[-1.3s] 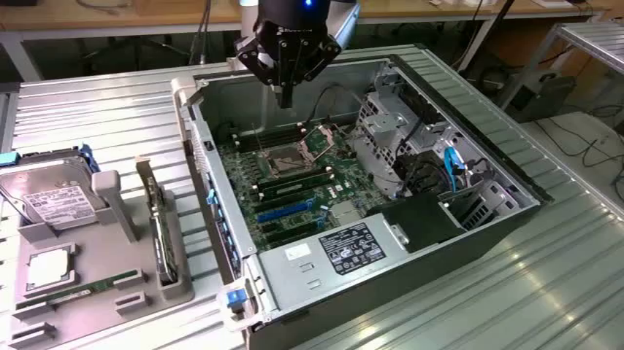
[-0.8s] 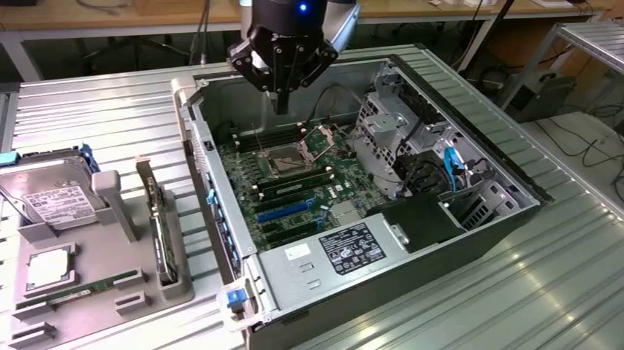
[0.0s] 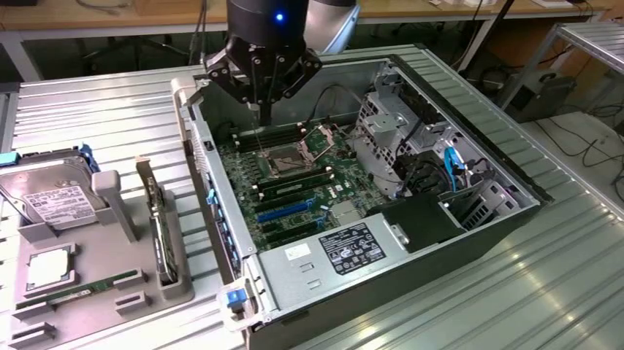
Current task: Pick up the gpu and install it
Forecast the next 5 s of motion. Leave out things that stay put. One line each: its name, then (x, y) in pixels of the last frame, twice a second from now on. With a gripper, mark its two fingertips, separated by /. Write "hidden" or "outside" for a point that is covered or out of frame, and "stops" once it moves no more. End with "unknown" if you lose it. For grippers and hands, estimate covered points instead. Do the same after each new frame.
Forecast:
gripper: (262, 124)/(268, 124) (242, 133)/(248, 133) (221, 141)/(227, 141) (200, 150)/(207, 149) (177, 160)/(184, 159) (153, 170)/(160, 169) (130, 180)/(137, 179) (130, 180)/(137, 179) (130, 180)/(137, 179) (130, 180)/(137, 179) (121, 185)/(145, 182)

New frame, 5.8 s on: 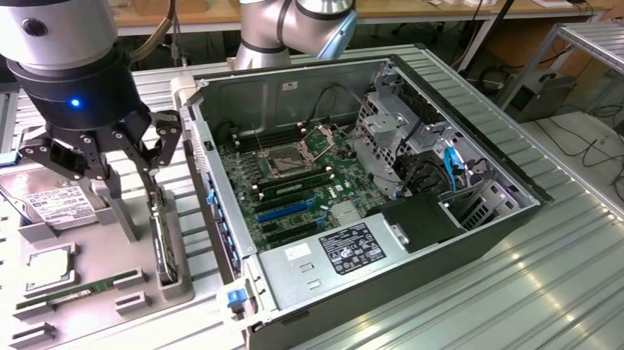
gripper: (116, 197)/(152, 192) (122, 202)/(156, 196) (127, 206)/(159, 201) (130, 210)/(162, 204) (132, 215)/(163, 209) (134, 219)/(165, 213) (136, 224)/(167, 218) (137, 228)/(169, 223) (139, 233)/(171, 227) (139, 237)/(170, 231) (139, 240)/(170, 233)

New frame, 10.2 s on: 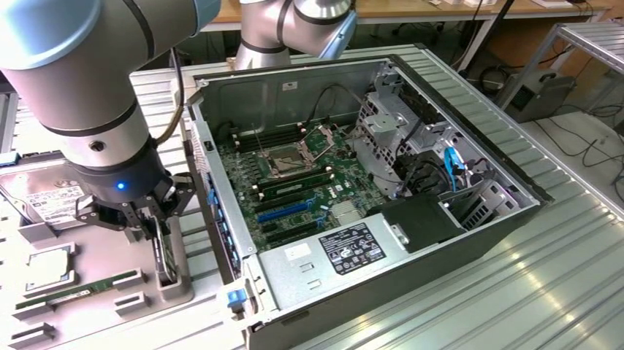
graphics card: (161, 229) (160, 227) (159, 226) (157, 223) (155, 218) (153, 212) (151, 206) (151, 196) (154, 182) (158, 167) (175, 157)
gripper: (149, 238)/(167, 234) (148, 236)/(165, 232) (146, 233)/(164, 229) (145, 231)/(162, 227) (142, 224)/(160, 221) (140, 217)/(159, 213) (137, 210)/(157, 206) (137, 198)/(158, 194) (140, 181)/(162, 177) (142, 163)/(166, 159) (161, 153)/(183, 149)

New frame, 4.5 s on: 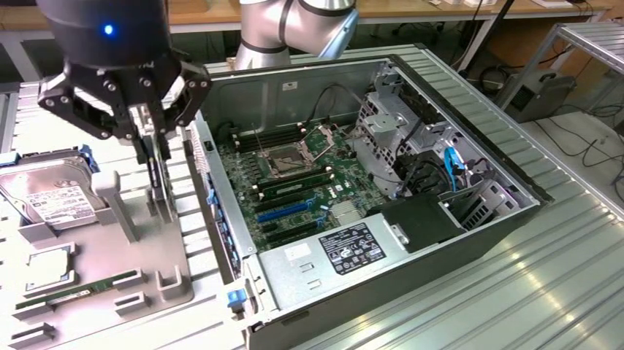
graphics card: (158, 167) (175, 157) (193, 146) (217, 140) (242, 137) (263, 134) (281, 133) (297, 131) (311, 129) (324, 129) (327, 130)
gripper: (142, 163)/(166, 159) (161, 153)/(183, 149) (179, 142)/(200, 138) (204, 135)/(224, 131) (229, 131)/(248, 127) (252, 129)/(269, 124) (272, 128)/(288, 122) (288, 126)/(303, 120) (303, 126)/(317, 120) (315, 127)/(329, 122) (319, 129)/(332, 123)

